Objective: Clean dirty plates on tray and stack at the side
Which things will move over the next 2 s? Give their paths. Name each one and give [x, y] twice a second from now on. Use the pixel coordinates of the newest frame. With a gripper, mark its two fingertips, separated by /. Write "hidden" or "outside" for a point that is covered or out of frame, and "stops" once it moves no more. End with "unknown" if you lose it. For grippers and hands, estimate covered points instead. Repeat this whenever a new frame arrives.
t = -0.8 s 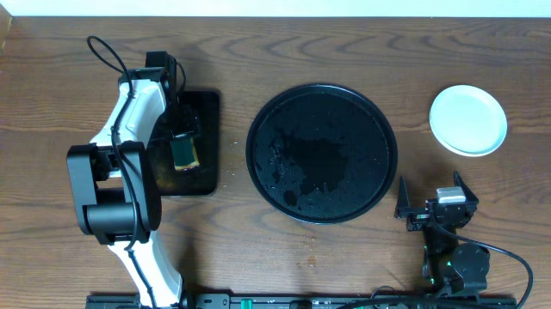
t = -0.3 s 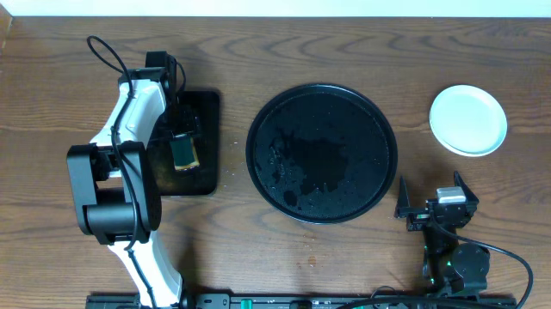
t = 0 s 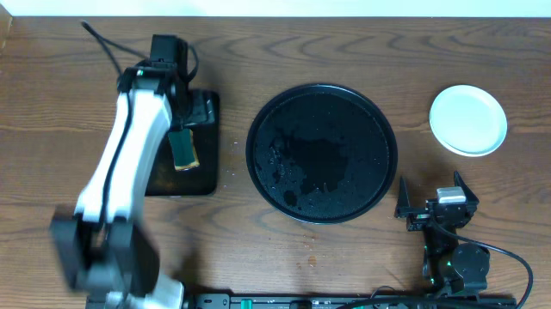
robot's left gripper: [173, 116]/[207, 112] [106, 131]/[159, 127] [94, 180]/[144, 174] [123, 160]/[170, 161] [157, 173]/[194, 171]

